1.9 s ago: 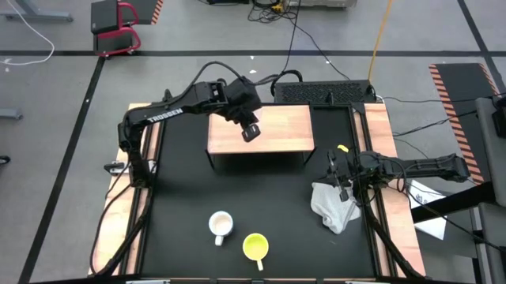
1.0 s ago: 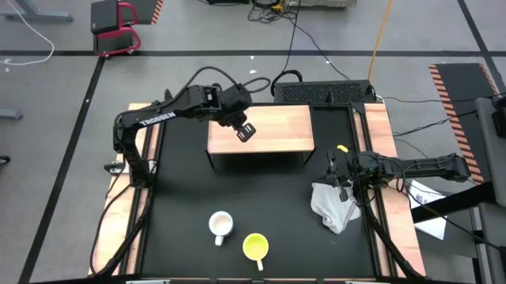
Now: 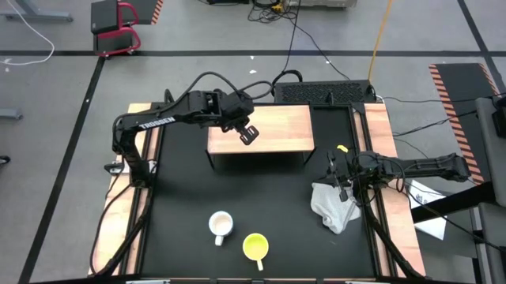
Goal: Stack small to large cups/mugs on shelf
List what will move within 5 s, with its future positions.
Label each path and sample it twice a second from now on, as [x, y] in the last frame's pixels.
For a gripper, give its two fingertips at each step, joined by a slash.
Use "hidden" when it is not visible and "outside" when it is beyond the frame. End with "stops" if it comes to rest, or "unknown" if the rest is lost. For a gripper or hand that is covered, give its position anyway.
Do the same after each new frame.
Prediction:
clear pink cup: [240, 121] [236, 120] [228, 125] [225, 127] [225, 130] stops
left gripper: [237, 114]/[236, 111] [233, 114]/[232, 111] [226, 119]/[225, 115] [223, 121]/[221, 118] [222, 124]/[221, 121] [223, 127]/[221, 123] [223, 129]/[221, 126] stops

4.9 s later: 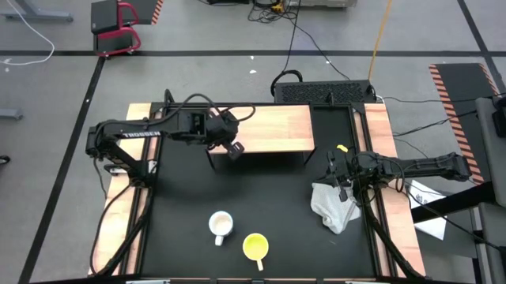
left gripper: [224, 132]/[221, 127] [225, 131]/[221, 124] [225, 131]/[221, 124] [225, 131]/[221, 124] [225, 131]/[221, 124] [225, 132]/[221, 125] [225, 132]/[221, 125] [224, 131]/[220, 124] [221, 130]/[218, 123] [219, 128]/[216, 122] [215, 127]/[212, 121]

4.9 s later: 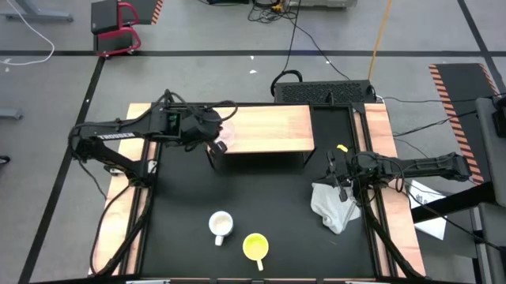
left gripper: [217, 127]/[214, 121] [206, 128]/[203, 123] [199, 136]/[197, 133] [193, 145]/[192, 142] [197, 161]/[197, 158] [197, 175]/[197, 173] [198, 182]/[198, 180] [198, 183]/[198, 181] [197, 184]/[197, 181] [196, 182]/[197, 180] [200, 185]/[201, 183]

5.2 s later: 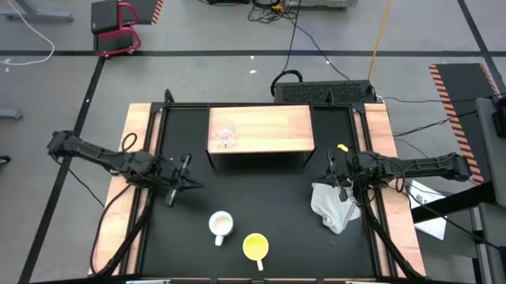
left gripper: [203, 188]/[204, 185] [217, 198]/[218, 196] [222, 205]/[223, 203] [229, 214]/[230, 211] [235, 222]/[236, 220] [247, 238]/[248, 236] [252, 241]/[254, 238] [253, 237]/[255, 234] [252, 237]/[256, 232] [249, 241]/[256, 232] [246, 241]/[255, 229]

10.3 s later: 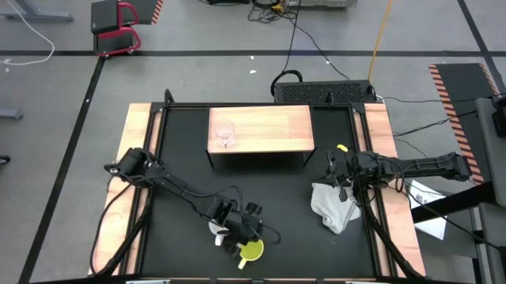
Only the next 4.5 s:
yellow mug: [251, 249] [248, 248] [251, 251] [251, 238] [245, 221] [242, 208] [235, 198] [227, 189] [220, 182] [220, 181]
left gripper: [250, 241]/[254, 235] [251, 241]/[253, 237] [252, 241]/[255, 237] [252, 229]/[255, 225] [247, 211]/[248, 207] [245, 198]/[247, 194] [236, 187]/[237, 183] [224, 177]/[225, 173] [215, 169]/[216, 166] [214, 168]/[215, 165]

